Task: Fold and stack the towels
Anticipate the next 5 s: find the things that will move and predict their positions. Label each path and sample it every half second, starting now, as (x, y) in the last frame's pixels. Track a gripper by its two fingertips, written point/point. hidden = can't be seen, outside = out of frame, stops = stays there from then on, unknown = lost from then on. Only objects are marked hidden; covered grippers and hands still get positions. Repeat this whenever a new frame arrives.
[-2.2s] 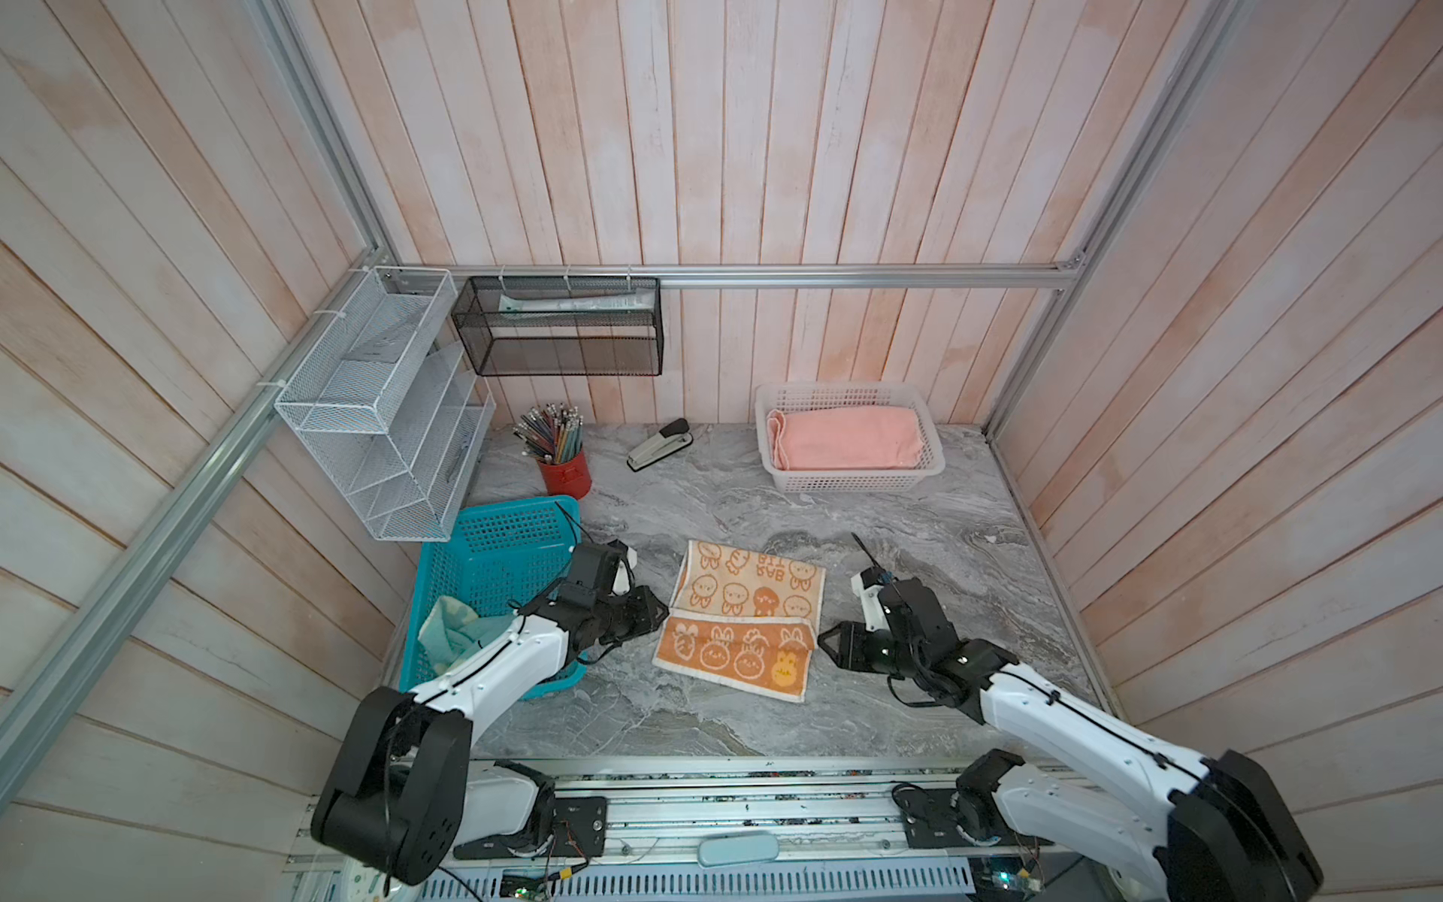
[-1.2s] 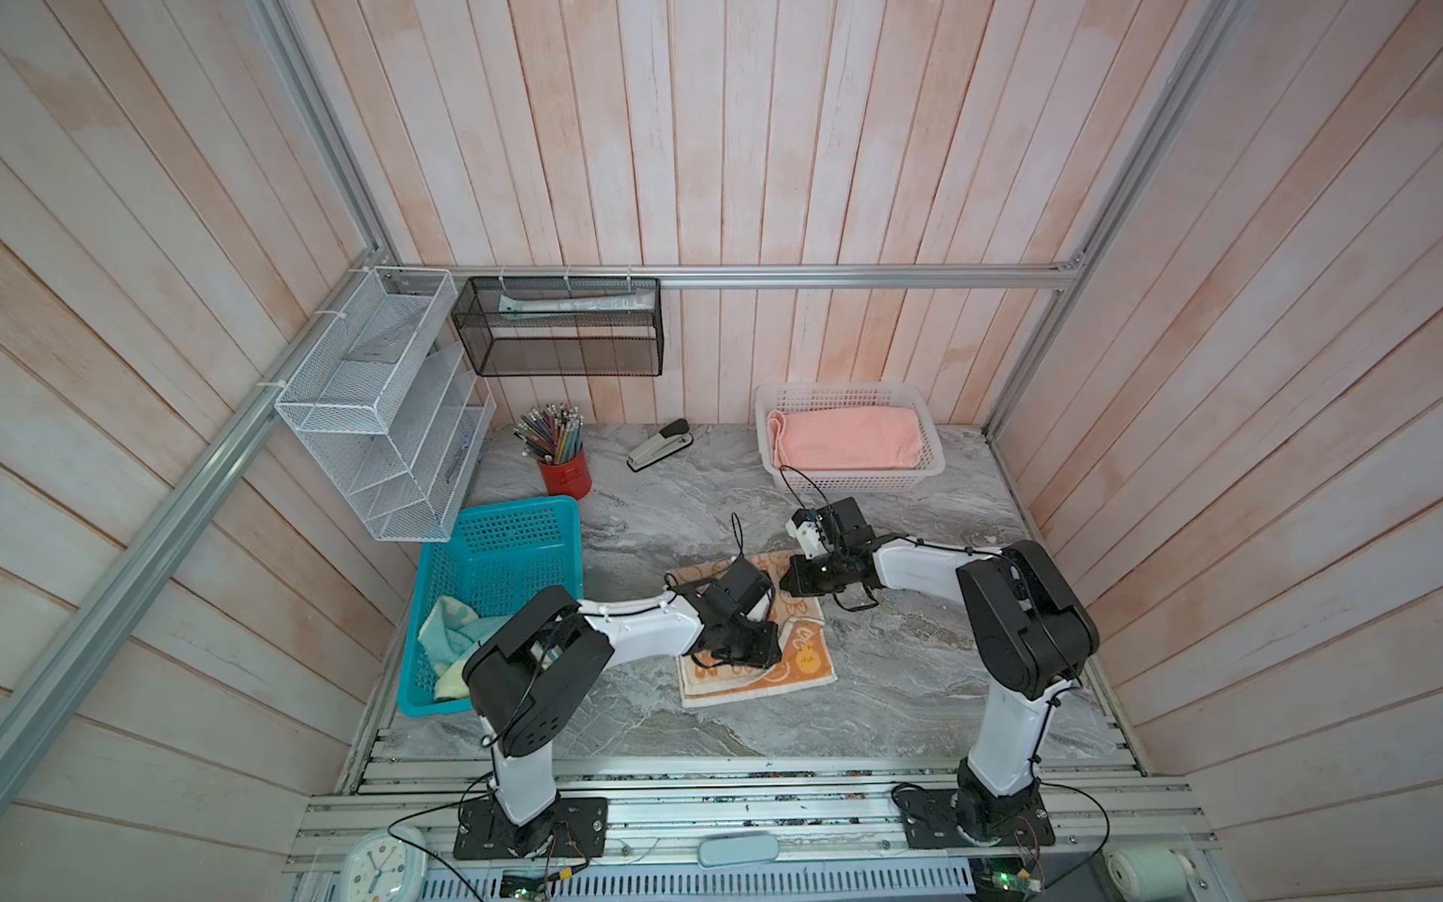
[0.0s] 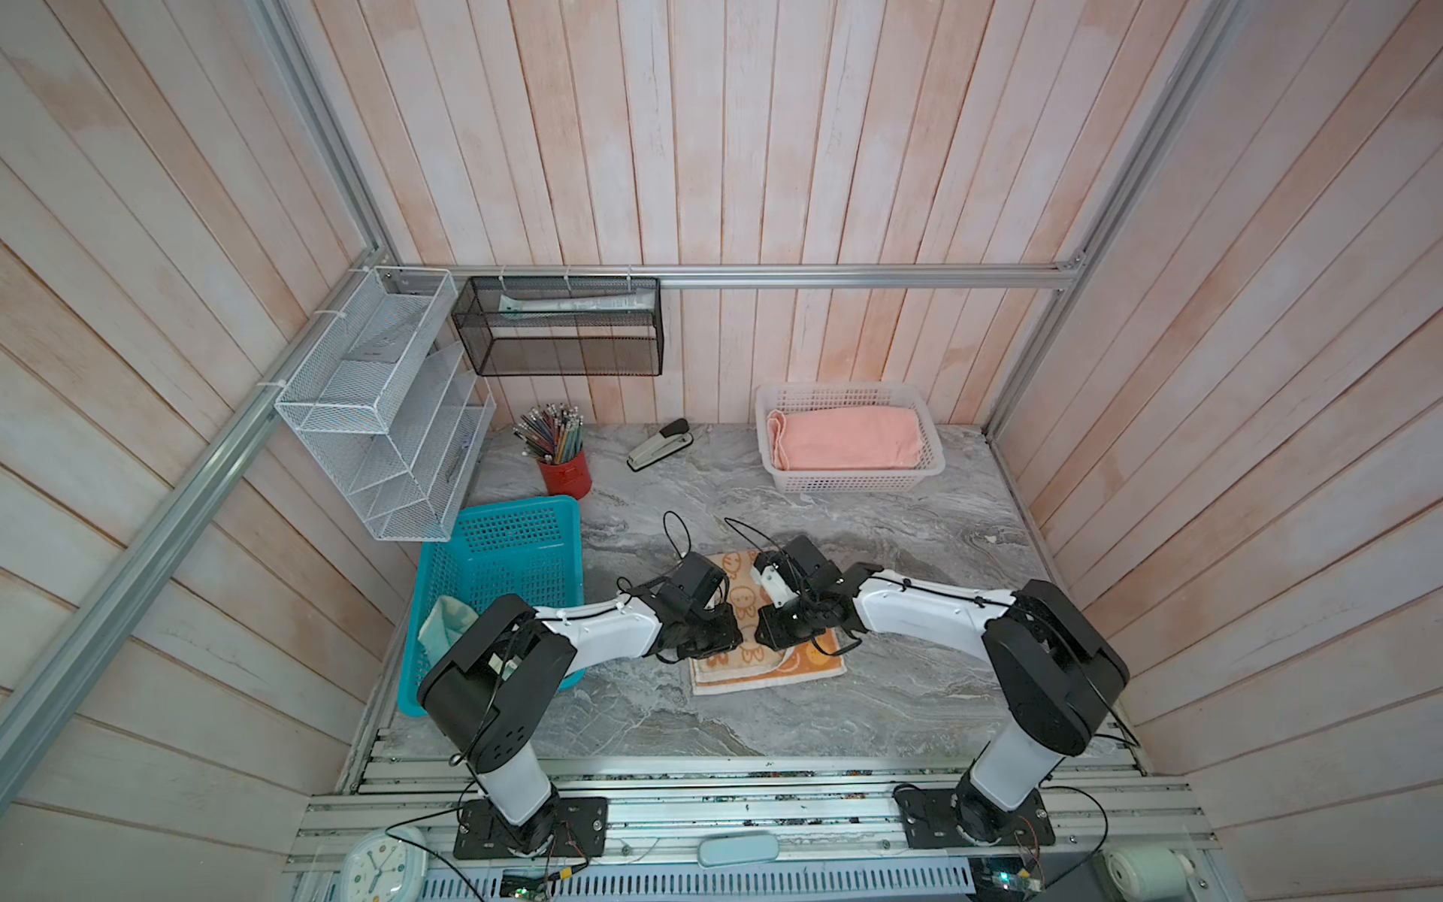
left gripper: (742, 638)/(737, 645) (736, 638)/(732, 645) (735, 638)/(730, 645) (735, 638)/(730, 645) (728, 620)/(724, 629) (688, 656)/(683, 665) (693, 662)/(689, 668) (701, 661)/(697, 665) (697, 627)/(695, 631) (688, 686)/(683, 692) (688, 663)/(683, 670)
right gripper: (755, 634)/(762, 643) (812, 667)/(817, 678) (767, 622)/(773, 635) (787, 649)/(794, 661) (841, 645)/(845, 656) (834, 647)/(839, 654) (827, 647)/(831, 653) (830, 645)/(834, 652) (830, 607)/(832, 613) (832, 674)/(837, 679) (825, 638)/(830, 645)

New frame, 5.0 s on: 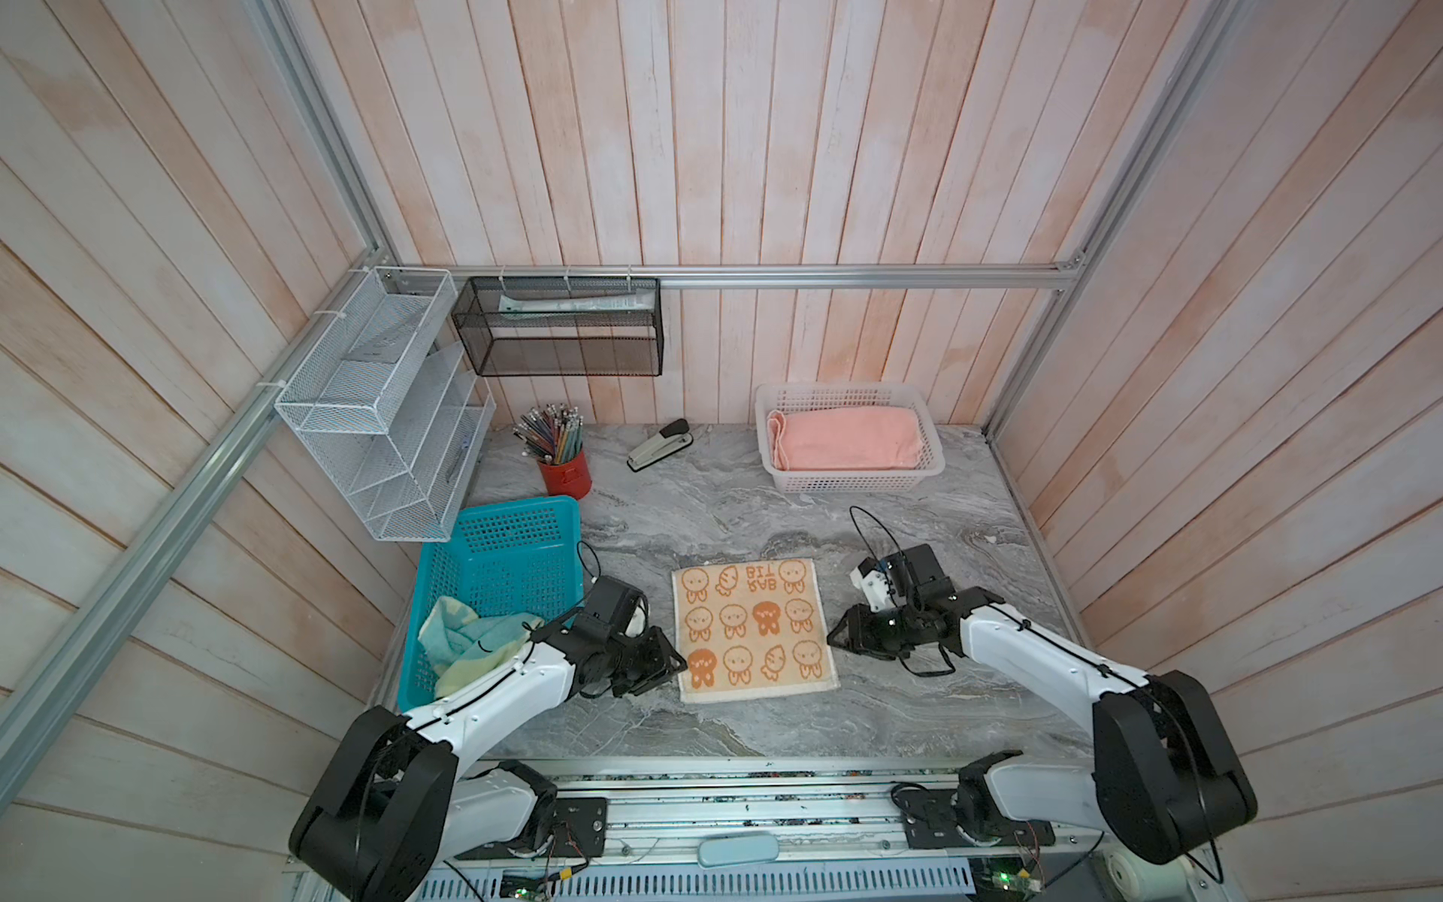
left gripper: (688, 663)/(683, 670) (676, 566)/(672, 573) (688, 561)/(685, 568) (692, 559)/(690, 564) (689, 583)/(687, 588) (686, 606)/(684, 612) (684, 626)/(682, 633) (688, 632)/(685, 639) (692, 638)/(688, 645) (684, 640)/(680, 646) (695, 658)/(689, 668)
right gripper: (825, 638)/(830, 645) (805, 561)/(809, 568) (800, 559)/(805, 564) (805, 552)/(807, 557) (812, 579)/(814, 584) (819, 606)/(822, 612) (825, 626)/(827, 632) (823, 620)/(825, 625) (821, 613)/(823, 618) (825, 611)/(827, 617) (821, 648)/(826, 656)

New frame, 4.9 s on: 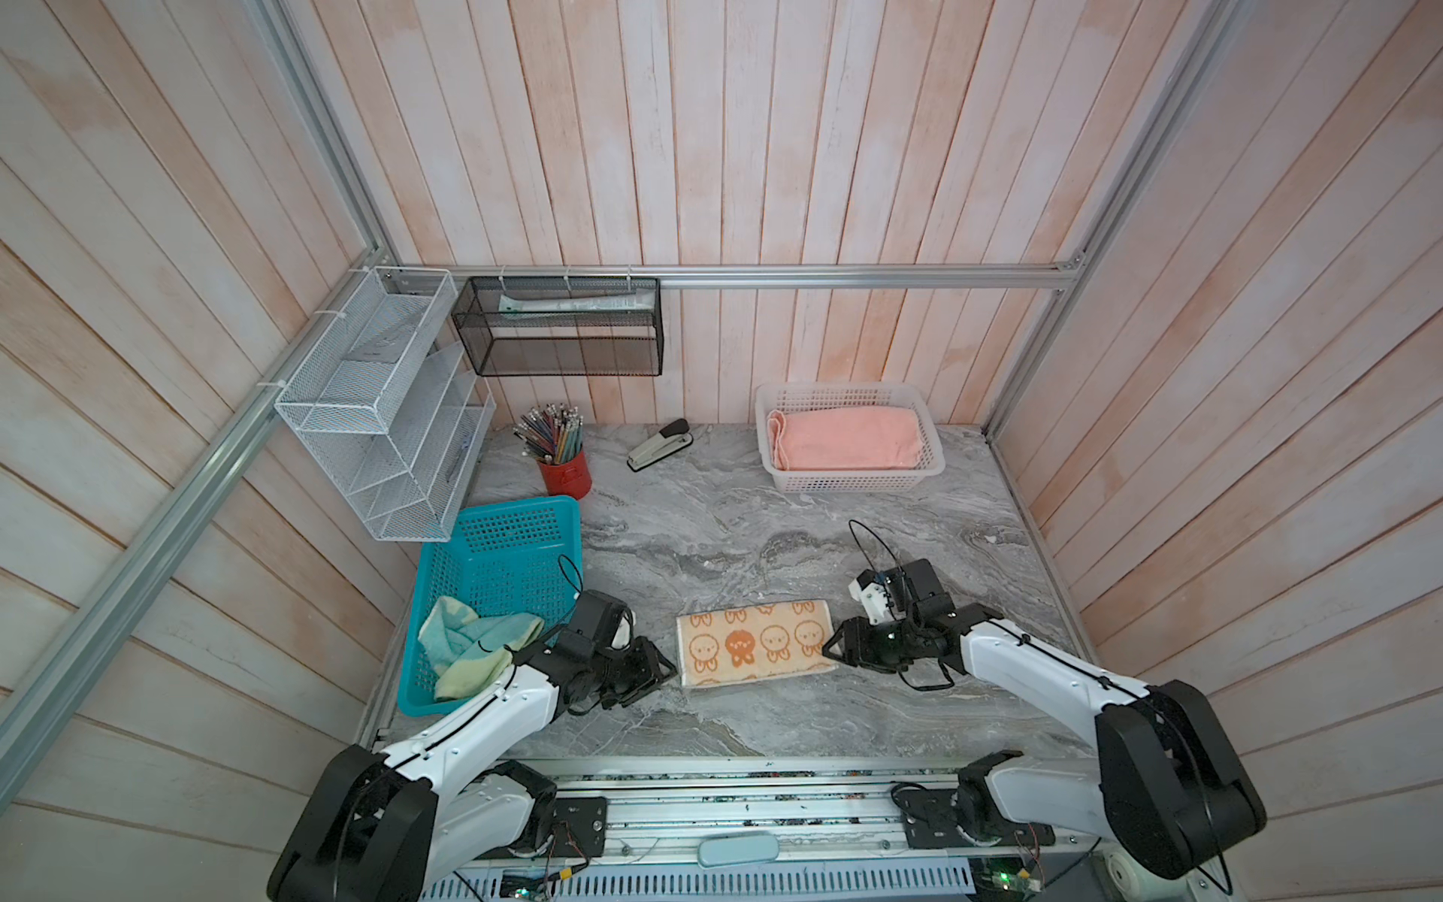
orange patterned towel: (755, 643) (755, 643) (751, 643) (740, 627) (721, 501) (769, 471) (816, 441) (839, 437) stops
yellow and teal towel: (480, 645) (480, 645) (480, 645) (480, 645) (480, 645) (480, 645) (480, 645) (480, 645) (481, 645) (484, 645) (508, 627)
teal plastic basket: (496, 602) (496, 602) (496, 602) (496, 602) (496, 602) (496, 602) (496, 602) (496, 602) (496, 602) (496, 602) (523, 584)
left gripper: (676, 667)/(670, 679) (771, 618)/(764, 627) (794, 643)/(787, 649) (762, 627)/(755, 636) (721, 593)/(717, 600) (719, 594)/(715, 601) (717, 595)/(713, 602) (714, 575)/(709, 582) (647, 531)/(642, 546) (567, 603)/(559, 615) (544, 601)/(537, 612)
right gripper: (823, 647)/(827, 656) (814, 649)/(818, 656) (791, 629)/(796, 636) (778, 607)/(782, 613) (758, 476)/(762, 483) (802, 456)/(806, 463) (846, 437)/(850, 444) (877, 428)/(879, 436) (866, 440)/(871, 451) (802, 543)/(806, 554) (783, 565)/(787, 576)

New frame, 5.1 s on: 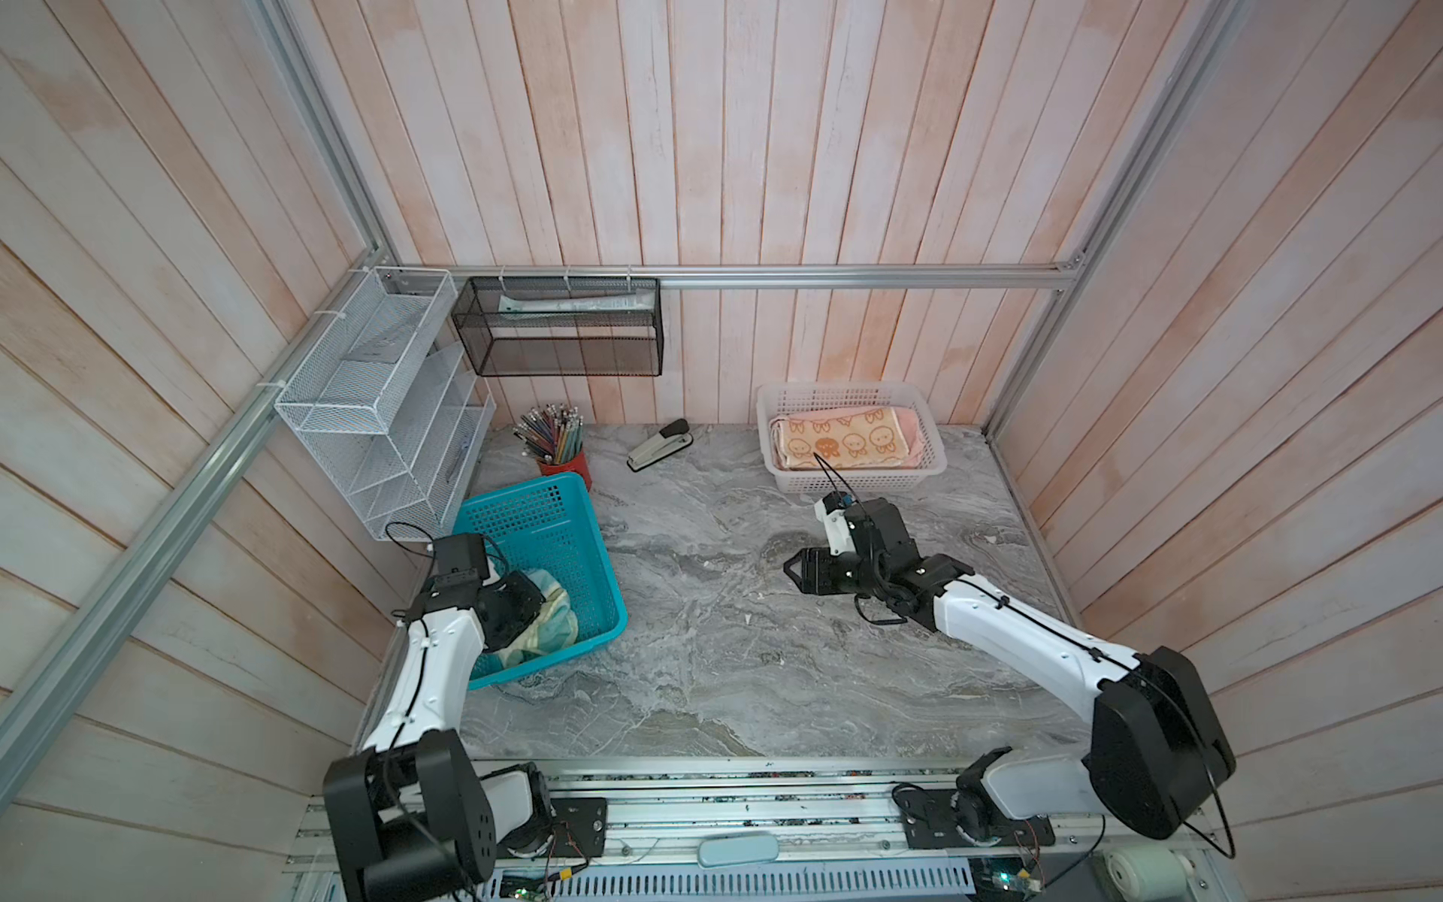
yellow and teal towel: (514, 622) (604, 462) (751, 580) (751, 580) (751, 580) (751, 580) (745, 587) (747, 595) (748, 603) (749, 611) (747, 624)
left gripper: (543, 595)/(537, 607) (616, 460)/(611, 469) (683, 523)/(676, 537) (710, 536)/(704, 548) (737, 549)/(731, 559) (764, 561)/(758, 571) (747, 552)/(742, 563) (743, 584)/(739, 594) (742, 608)/(737, 618) (758, 655)/(752, 665) (730, 686)/(723, 706)
right gripper: (782, 564)/(787, 575) (791, 550)/(796, 564) (830, 573)/(834, 586) (824, 592)/(829, 604) (819, 612)/(824, 622) (814, 631)/(818, 640) (820, 638)/(825, 647) (827, 648)/(832, 656) (833, 660)/(838, 667) stops

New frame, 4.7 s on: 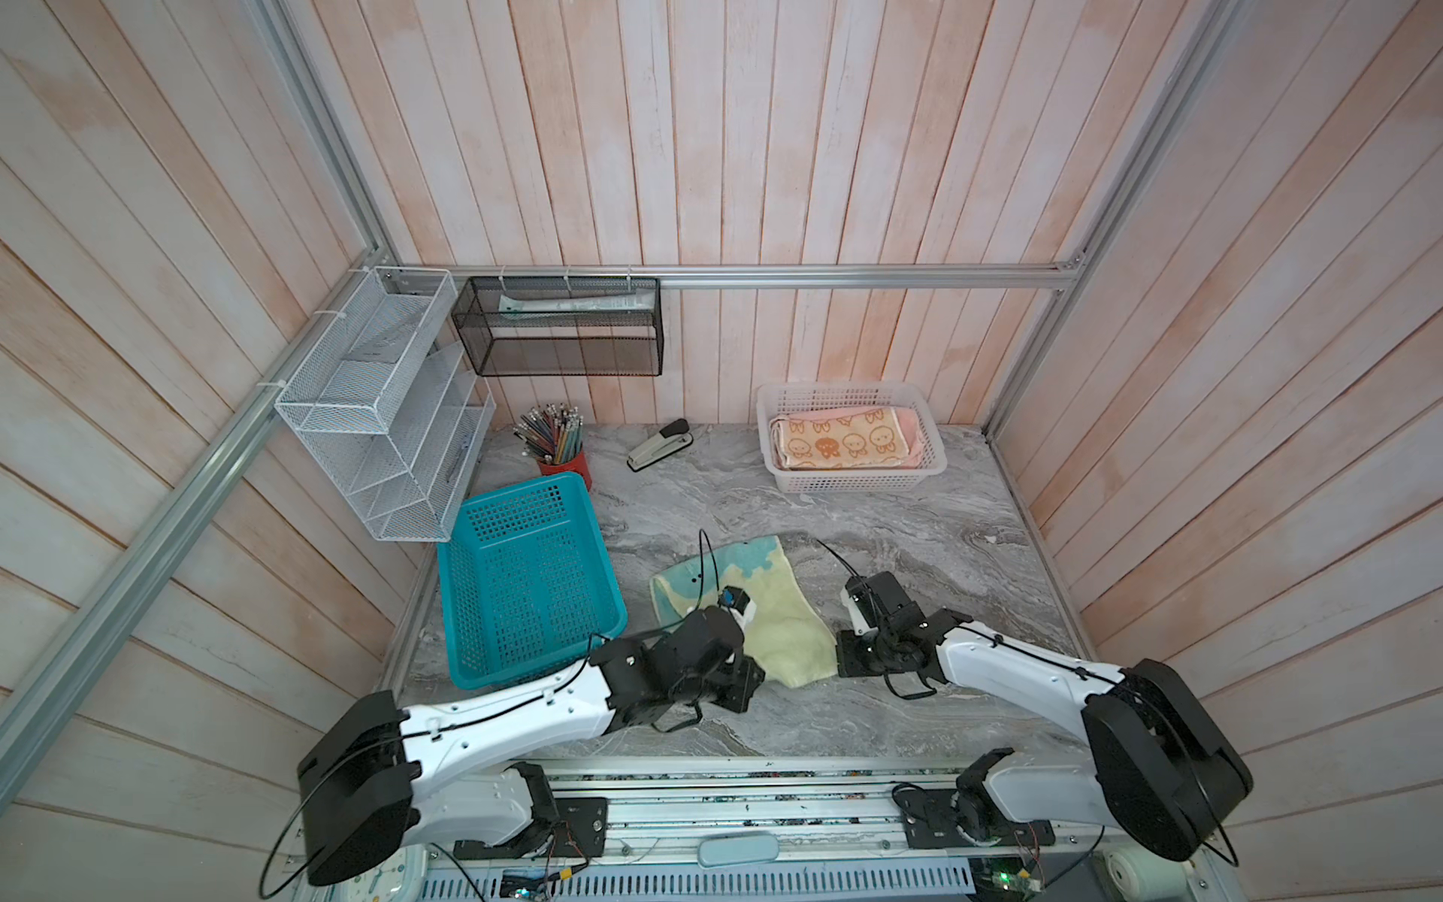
yellow and teal towel: (749, 613) (746, 627) (747, 619) (762, 605) (858, 580) (834, 604) (786, 607) (767, 619) stops
left gripper: (764, 672)/(758, 683) (722, 694)/(716, 717) (735, 684)/(729, 702) (750, 644)/(746, 657) (813, 522)/(810, 532) (773, 481)/(771, 488) (725, 489)/(723, 496) (708, 570)/(705, 576) (707, 613)/(702, 620) (708, 584)/(704, 590) (712, 627)/(707, 633)
right gripper: (837, 661)/(839, 670) (834, 659)/(837, 668) (837, 643)/(841, 651) (861, 607)/(863, 614) (1013, 493)/(1011, 501) (964, 480)/(963, 490) (883, 491)/(884, 499) (843, 561)/(845, 568) (828, 606)/(832, 612) (829, 576)/(834, 583) (837, 617)/(842, 624)

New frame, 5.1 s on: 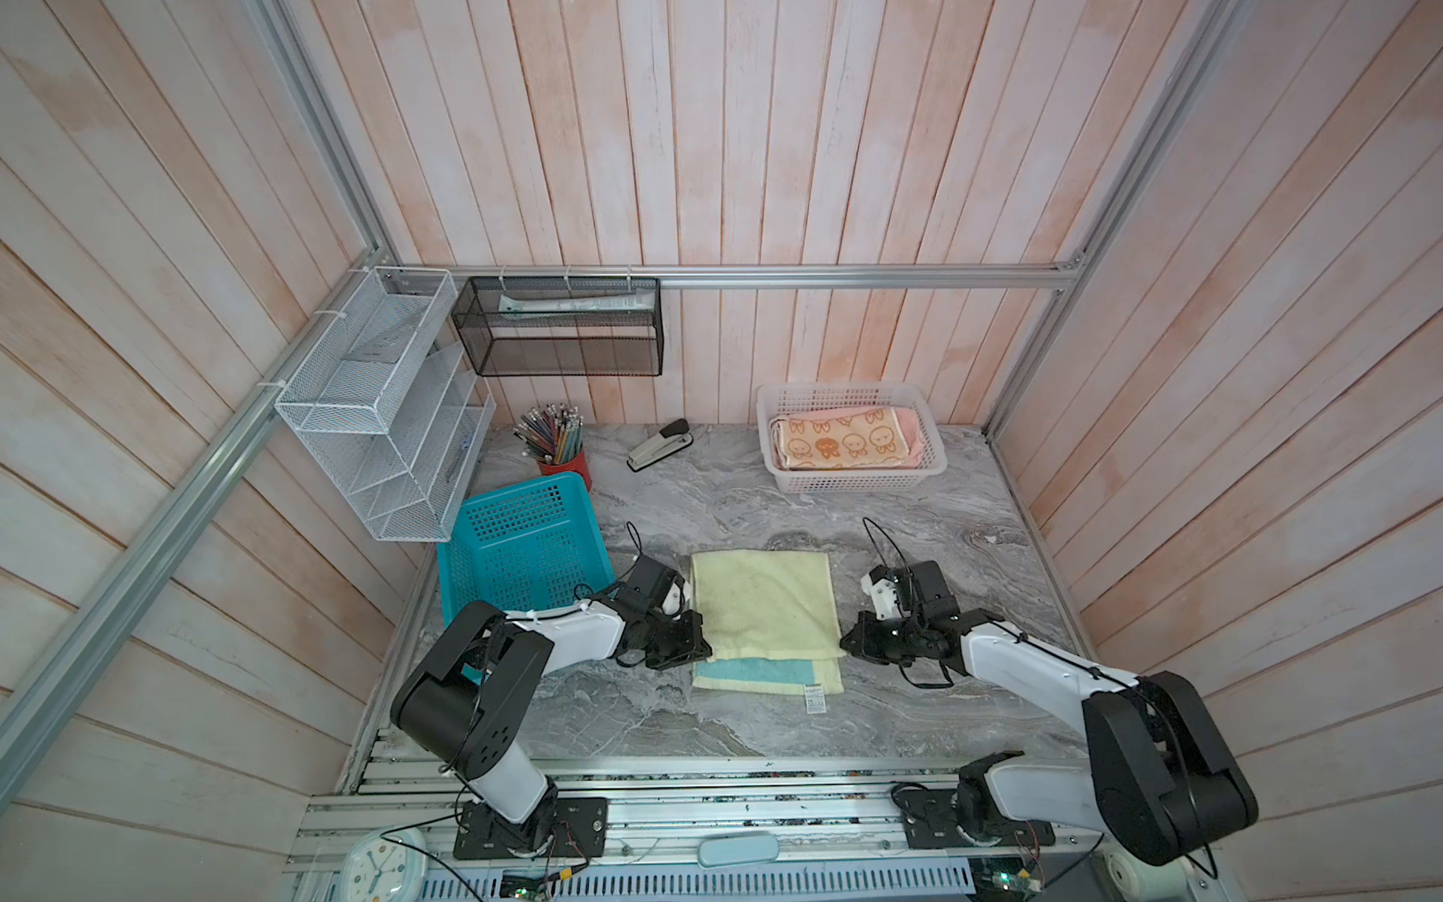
left gripper: (713, 649)/(708, 656) (720, 623)/(715, 630) (727, 596)/(722, 603) (719, 603)/(716, 610) (712, 625)/(710, 632) (712, 640)/(709, 647) (711, 647)/(709, 654) (716, 630)/(712, 638) (731, 644)/(727, 653) (728, 617)/(723, 626) (715, 578)/(711, 585)
right gripper: (839, 640)/(843, 647) (847, 621)/(850, 628) (855, 601)/(858, 608) (855, 611)/(858, 618) (850, 640)/(854, 646) (845, 644)/(849, 651) (851, 641)/(854, 648) (847, 632)/(851, 639) (826, 655)/(830, 661) (830, 620)/(834, 628) (828, 575)/(833, 582)

